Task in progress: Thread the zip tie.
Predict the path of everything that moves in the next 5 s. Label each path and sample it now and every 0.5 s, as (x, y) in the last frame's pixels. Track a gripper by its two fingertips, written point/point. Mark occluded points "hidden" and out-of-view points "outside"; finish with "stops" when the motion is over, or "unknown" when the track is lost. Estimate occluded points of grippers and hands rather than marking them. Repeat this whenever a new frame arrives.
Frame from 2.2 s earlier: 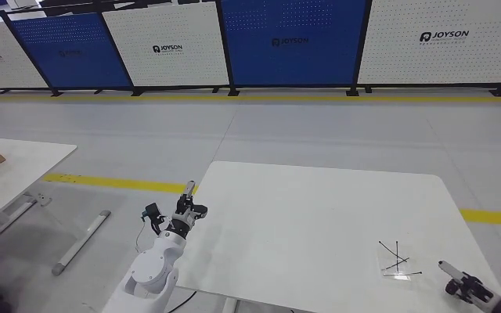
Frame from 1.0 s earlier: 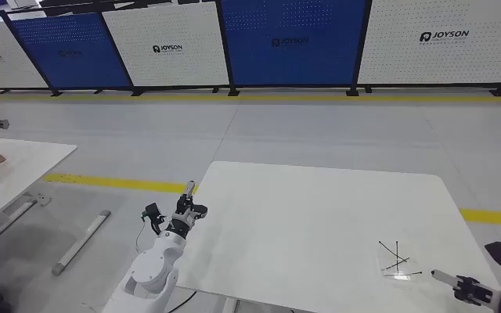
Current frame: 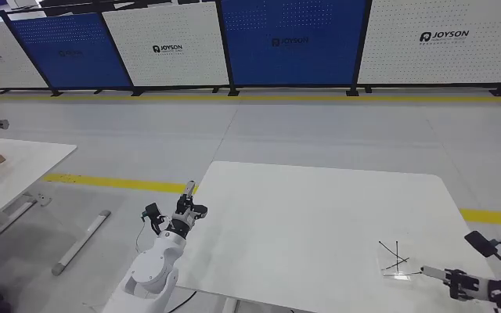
black zip tie: (402, 275) (402, 275) (402, 275) (402, 275) (402, 275) (403, 274) (407, 271) (413, 267) (416, 248) (414, 232) (401, 219)
robot's right gripper: (423, 269)/(450, 287) (420, 271)/(432, 280) (418, 270)/(426, 275) (415, 268)/(425, 274) (416, 269)/(422, 273) (417, 270)/(421, 272) (421, 270)/(422, 271) (435, 263)/(435, 263) (434, 256)/(434, 257) (432, 232)/(432, 232) (432, 226)/(432, 226)

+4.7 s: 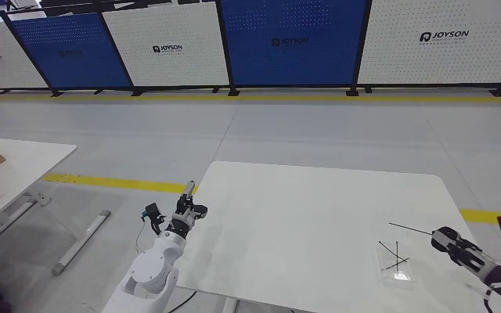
black zip tie: (412, 229) (394, 213) (377, 214) (348, 212) (338, 214) (332, 215) (332, 215) (331, 216) (321, 221) (307, 228) (297, 235)
robot's left gripper: (201, 206)/(191, 179) (201, 206)/(191, 179) (201, 206)/(191, 179) (201, 206)/(191, 179) (201, 206)/(191, 179) (201, 206)/(191, 179) (221, 219)/(221, 187) (234, 232)/(237, 199) (252, 253)/(252, 216) (266, 264)/(267, 225) (281, 264)/(275, 220)
robot's right gripper: (432, 232)/(432, 232) (414, 215)/(414, 215) (396, 214)/(396, 214) (363, 214)/(364, 214) (363, 214)/(363, 214) (347, 218)/(347, 217) (347, 218)/(347, 217) (347, 218)/(347, 217) (335, 221)/(335, 221) (317, 228)/(318, 228) (305, 237)/(305, 236)

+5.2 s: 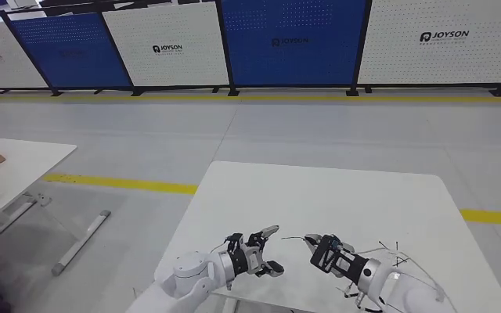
black zip tie: (294, 238) (290, 241) (290, 241) (291, 239) (291, 238) (291, 239) (291, 237) (291, 236) (278, 230) (278, 232) (276, 237)
robot's left gripper: (282, 267)/(277, 222) (291, 259)/(282, 213) (293, 259)/(284, 214) (294, 238)/(292, 228) (293, 234)/(293, 233) (295, 250)/(288, 218) (294, 233)/(294, 232) (294, 232)/(293, 232) (277, 224)/(277, 224) (274, 222)/(274, 222) (276, 232)/(276, 232)
robot's right gripper: (304, 237)/(304, 237) (300, 241)/(301, 241) (300, 241)/(301, 241) (300, 241)/(301, 241) (300, 241)/(301, 241) (300, 241)/(301, 241) (300, 241)/(301, 241) (296, 252)/(306, 233) (305, 262)/(335, 220) stops

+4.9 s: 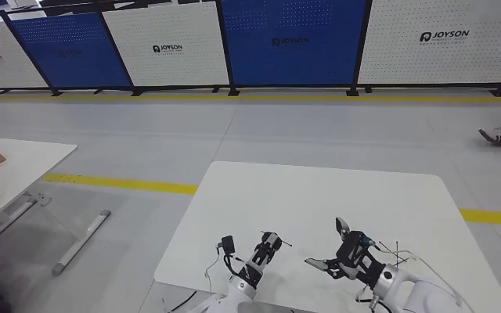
black zip tie: (276, 238) (275, 236) (282, 235) (286, 235) (282, 224) (271, 212) (264, 217) (263, 222) (267, 218) (274, 226) (278, 228)
robot's left gripper: (276, 231)/(276, 231) (275, 229)/(275, 229) (286, 231)/(286, 231) (285, 229)/(285, 229) (291, 223)/(291, 222) (281, 211)/(281, 211) (263, 214)/(263, 214) (268, 213)/(268, 213) (268, 211)/(268, 211) (280, 222)/(280, 222) (279, 222)/(280, 222)
robot's right gripper: (305, 261)/(336, 220) (308, 257)/(340, 218) (342, 252)/(376, 230) stops

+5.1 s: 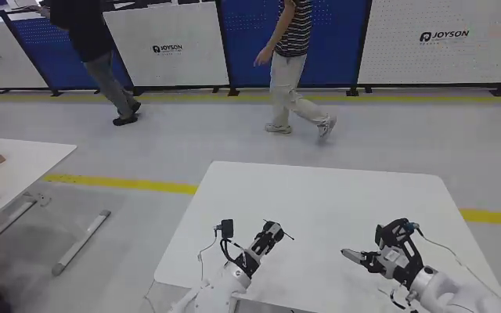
robot's left gripper: (279, 222)/(280, 222) (268, 221)/(268, 221) stops
robot's right gripper: (342, 252)/(375, 230) (342, 252)/(375, 230) (343, 252)/(377, 230) (373, 247)/(413, 234) (377, 254)/(412, 244) (375, 256)/(409, 247) (373, 248)/(414, 251) (373, 243)/(418, 251) (377, 246)/(419, 254) (396, 256)/(403, 257) (392, 258)/(404, 261)

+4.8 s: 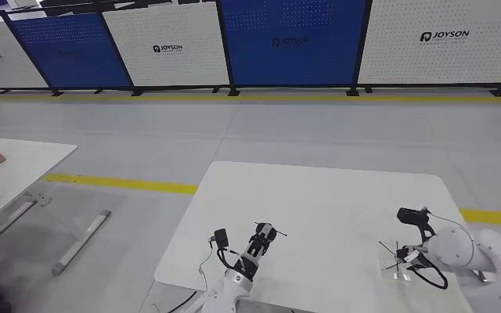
black zip tie: (271, 228) (271, 228) (271, 228) (271, 228) (271, 228) (271, 228) (271, 228) (272, 228) (273, 228) (277, 226) (282, 223)
black zip tie: (397, 257) (397, 257) (397, 257) (397, 257) (400, 257) (401, 256) (402, 253) (403, 249) (405, 245) stops
robot's left gripper: (270, 222)/(270, 222) (270, 222)/(270, 222) (270, 222)/(270, 222) (270, 222)/(270, 222) (270, 222)/(270, 222) (270, 222)/(270, 222) (270, 222)/(270, 222) (270, 222)/(270, 222) (270, 222)/(270, 222) (291, 220)/(292, 220) (290, 218)/(290, 218)
robot's right gripper: (393, 258)/(406, 260) (390, 257)/(404, 260) (390, 256)/(399, 258) (394, 257)/(395, 257) (396, 258)/(396, 258) (398, 255)/(398, 255) (396, 252)/(397, 252) (403, 241)/(404, 241) stops

